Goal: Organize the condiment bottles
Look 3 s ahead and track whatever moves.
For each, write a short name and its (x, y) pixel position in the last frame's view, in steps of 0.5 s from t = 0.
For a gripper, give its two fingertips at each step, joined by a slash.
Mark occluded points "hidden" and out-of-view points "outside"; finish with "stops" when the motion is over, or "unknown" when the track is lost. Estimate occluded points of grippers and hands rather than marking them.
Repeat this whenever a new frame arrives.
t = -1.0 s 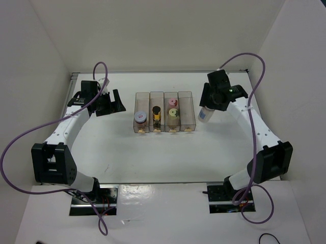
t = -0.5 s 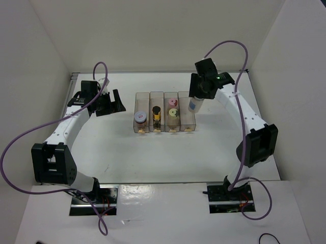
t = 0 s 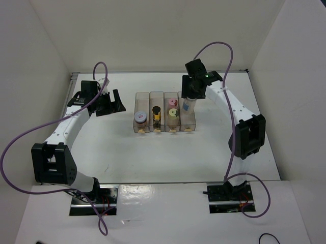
robot's right gripper: (185, 97)/(196, 98) (182, 99)/(194, 100) (182, 102)/(193, 102) (180, 102)/(196, 102) (184, 85)/(201, 87) (203, 92)/(221, 97) (205, 103)/(222, 109)

